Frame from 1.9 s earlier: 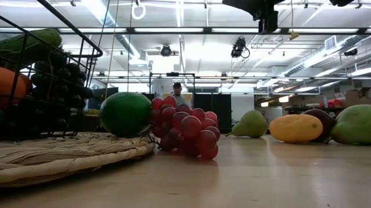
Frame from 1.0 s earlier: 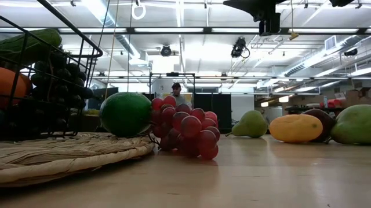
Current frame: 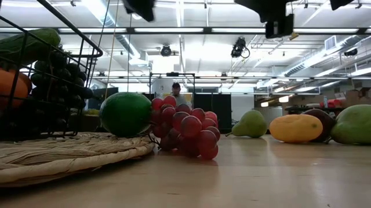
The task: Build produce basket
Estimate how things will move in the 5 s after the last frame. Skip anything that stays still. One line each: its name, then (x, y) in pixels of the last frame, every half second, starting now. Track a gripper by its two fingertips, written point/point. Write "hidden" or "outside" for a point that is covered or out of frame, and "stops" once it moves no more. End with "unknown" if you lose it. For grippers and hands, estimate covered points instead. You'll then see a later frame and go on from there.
red grape bunch: (185, 128) (185, 128) (185, 128) (195, 128) (214, 125) (226, 90) (236, 47) (214, 22) (173, 9) (148, 1) hidden
robot's left gripper: (152, 21)/outside (172, 72)/(166, 46) (172, 106)/(157, 91) (174, 132)/(164, 133) (189, 124)/(187, 124) (216, 90)/(216, 90) (221, 31)/(221, 31) outside outside outside outside
robot's right gripper: outside/(235, 1) (301, 19)/(315, 50) (332, 52)/(347, 78) (327, 48)/(344, 76) (332, 47)/(349, 77) (329, 48)/(346, 78) (330, 48)/(345, 78) (328, 55)/(341, 82) (320, 58)/(334, 84) (347, 52)/(352, 82) (356, 42)/(365, 75)

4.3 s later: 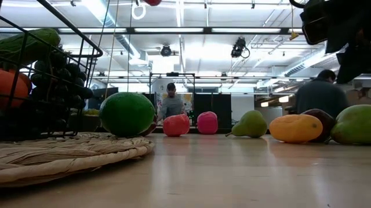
green pear: (251, 124) (251, 124) (251, 124) (251, 124) (251, 124) (251, 124) (251, 124) (251, 124) (251, 124) (254, 124) (263, 121)
robot's right gripper: (327, 56)/(338, 83) (365, 46)/(368, 79) (349, 33)/(366, 68) (337, 27)/(362, 61) (306, 41)/(318, 71) (279, 57)/(284, 82) (256, 71)/(262, 86) (237, 84)/(242, 89) (227, 107)/(229, 109) (241, 129)/(242, 129) (249, 130)/(249, 130)

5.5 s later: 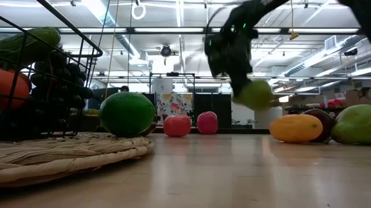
green pear: (253, 95) (226, 14) (221, 5) (219, 1) (217, 0) (188, 5) (117, 17) (47, 29) (4, 38) (3, 44) (2, 51)
robot's right gripper: (235, 95)/(238, 100) (208, 4)/(209, 18) outside outside outside outside outside/(216, 9) outside/(216, 9) outside/(224, 22) (257, 42)/(257, 56) (322, 91)/(318, 98)

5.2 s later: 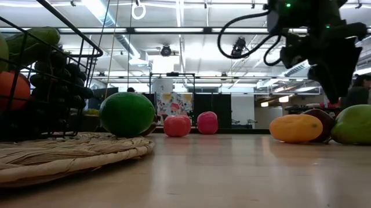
large green pear: (356, 125) (365, 127) (366, 129) (368, 131) hidden (298, 9) hidden hidden hidden hidden hidden
robot's right gripper: (342, 95)/(335, 103) (361, 106)/(343, 114) (366, 120)/(343, 126) outside/(356, 148) outside/(368, 143) (302, 55)/(297, 64) outside outside outside outside outside

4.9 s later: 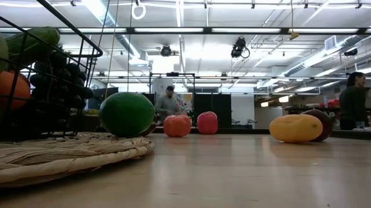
large green pear: hidden hidden hidden hidden (102, 1) (32, 1) hidden hidden hidden hidden hidden
yellow mango: (296, 128) (296, 128) (296, 128) (296, 128) (296, 128) (296, 128) (296, 128) (296, 128) (293, 128) (282, 128) (279, 120)
robot's right gripper: outside outside outside outside outside outside outside (273, 51)/(276, 65) (289, 100)/(302, 112) (284, 112)/(300, 121) (280, 134)/(298, 142)

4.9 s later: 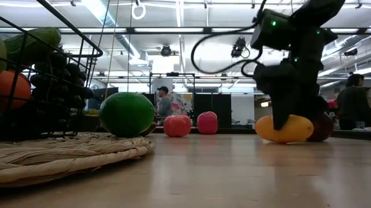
yellow mango: (284, 129) (260, 83) (236, 37) hidden hidden hidden hidden hidden hidden hidden (24, 21)
robot's right gripper: (275, 128)/(293, 137) (271, 120)/(283, 129) (260, 97)/(266, 111) outside outside outside outside outside/(225, 35) (236, 22)/(235, 54) (234, 21)/(234, 52) (256, 66)/(262, 87)

